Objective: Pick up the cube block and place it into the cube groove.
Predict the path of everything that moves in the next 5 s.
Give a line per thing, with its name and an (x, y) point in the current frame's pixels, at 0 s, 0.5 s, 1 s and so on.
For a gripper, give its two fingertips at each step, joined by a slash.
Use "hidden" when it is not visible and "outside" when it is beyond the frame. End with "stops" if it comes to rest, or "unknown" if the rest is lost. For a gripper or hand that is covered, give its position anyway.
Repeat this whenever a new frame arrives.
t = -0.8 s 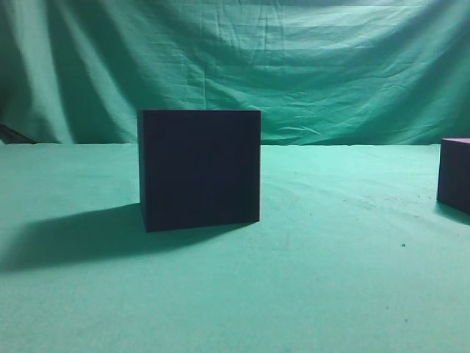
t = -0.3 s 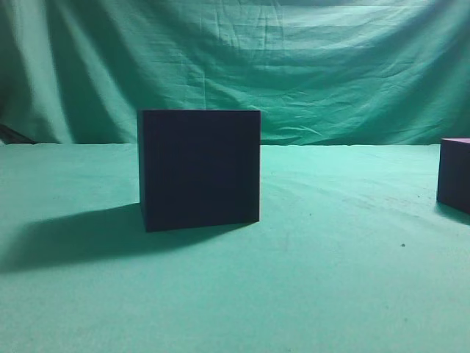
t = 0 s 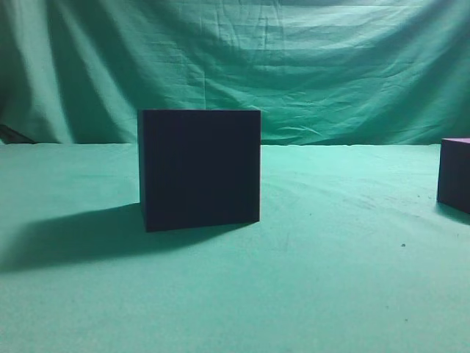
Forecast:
small purple cube block: (461, 175) (461, 175) (461, 175) (461, 175) (461, 175) (418, 133) (346, 62) (254, 10) (198, 63) (203, 95) hidden
robot gripper: outside outside outside outside (444, 151)/(469, 154) outside outside outside (156, 44)/(239, 46) (159, 78)/(239, 78) (153, 47)/(242, 52)

